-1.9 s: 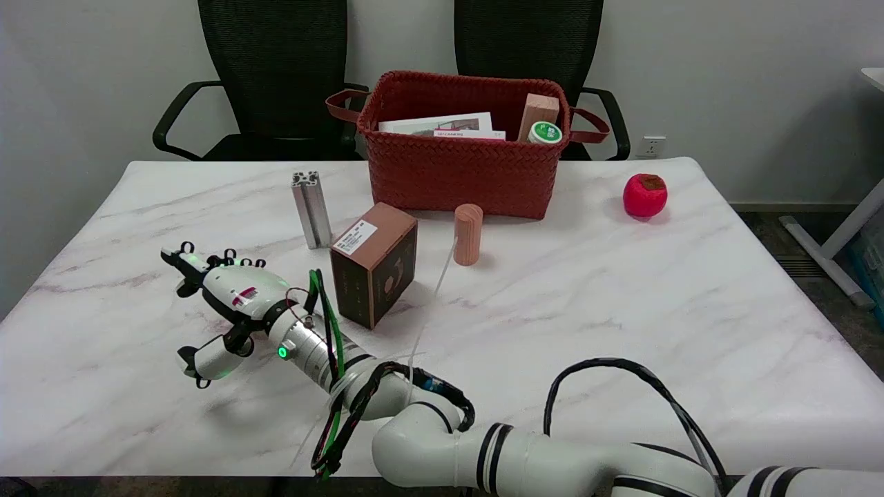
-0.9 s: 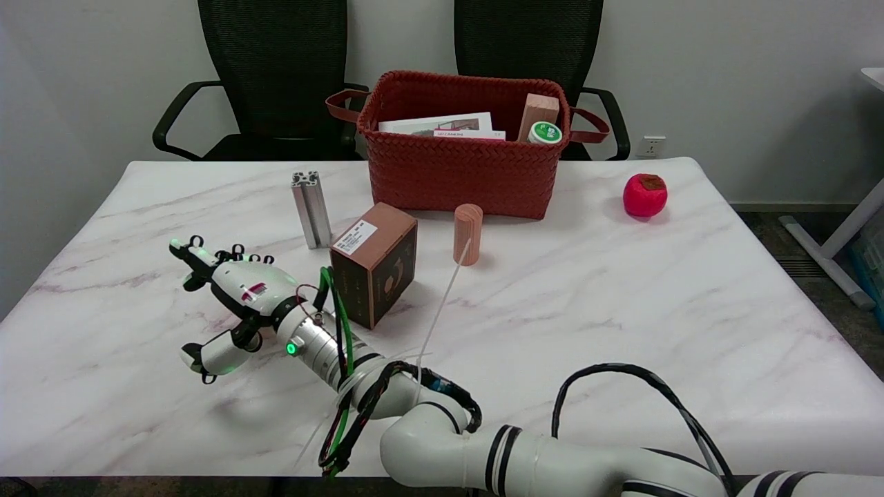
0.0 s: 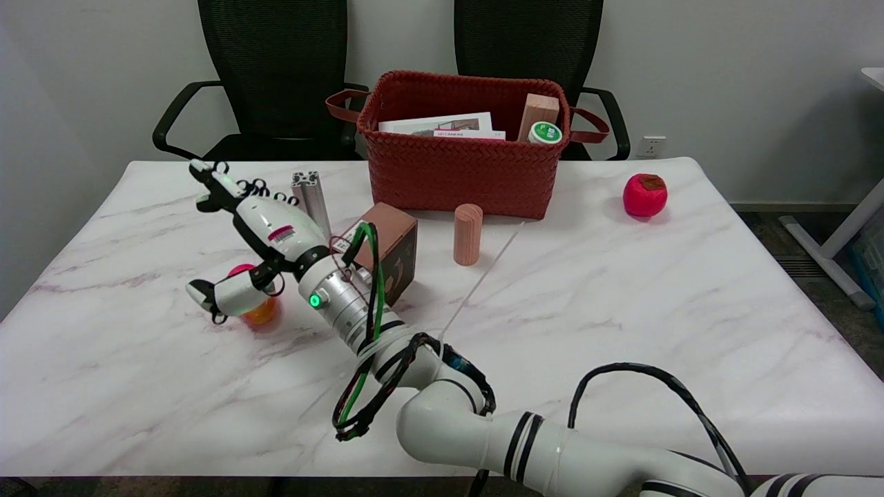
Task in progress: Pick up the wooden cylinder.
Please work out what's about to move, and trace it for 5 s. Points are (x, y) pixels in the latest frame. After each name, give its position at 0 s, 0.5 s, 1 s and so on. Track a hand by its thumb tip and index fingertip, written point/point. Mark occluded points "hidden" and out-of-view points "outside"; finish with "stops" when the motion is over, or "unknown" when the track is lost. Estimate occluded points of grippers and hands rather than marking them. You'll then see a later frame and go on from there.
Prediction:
five-fingered robot hand: (191, 287)/(193, 164) (220, 225)/(233, 99) (294, 152)/(340, 39) (358, 142)/(422, 39) (421, 132)/(503, 39) (451, 139)/(537, 55) (458, 157)/(538, 81) (465, 175)/(539, 108) (468, 180)/(540, 114) (468, 176)/(539, 106) (468, 171)/(539, 98)

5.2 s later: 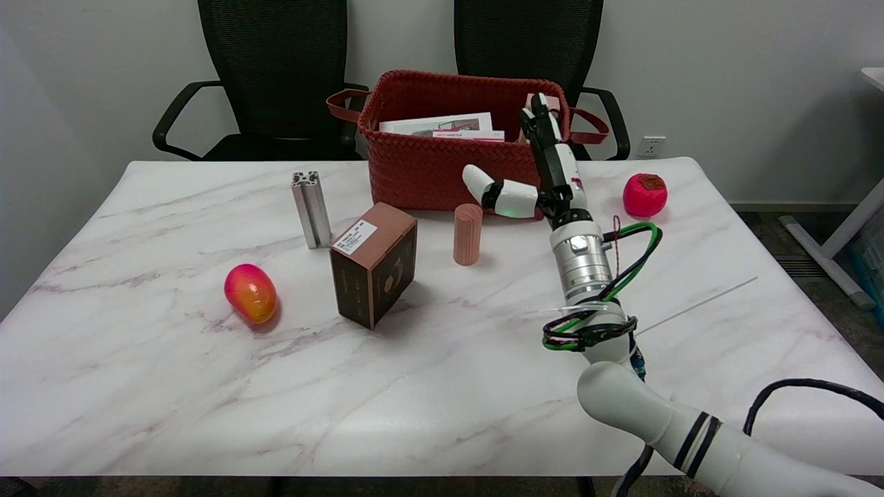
five-fingered robot hand: (468, 170)/(539, 95) (464, 186)/(530, 115) (460, 201)/(522, 136) (457, 216)/(514, 154) (453, 225)/(508, 166) (452, 231)/(506, 173) (450, 235)/(503, 179) (448, 239)/(500, 186) (444, 240)/(496, 188) (438, 240)/(490, 189) (432, 240)/(484, 188)

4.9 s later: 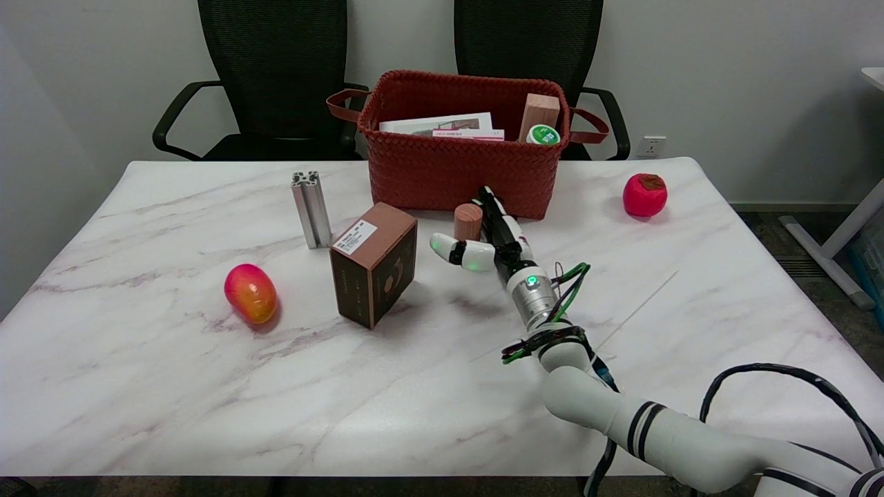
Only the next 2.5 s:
five-fingered robot hand: (432, 240)/(485, 188) (430, 237)/(482, 188) (428, 239)/(479, 189) (438, 230)/(463, 200) (442, 221)/(457, 221) (442, 217)/(459, 217)

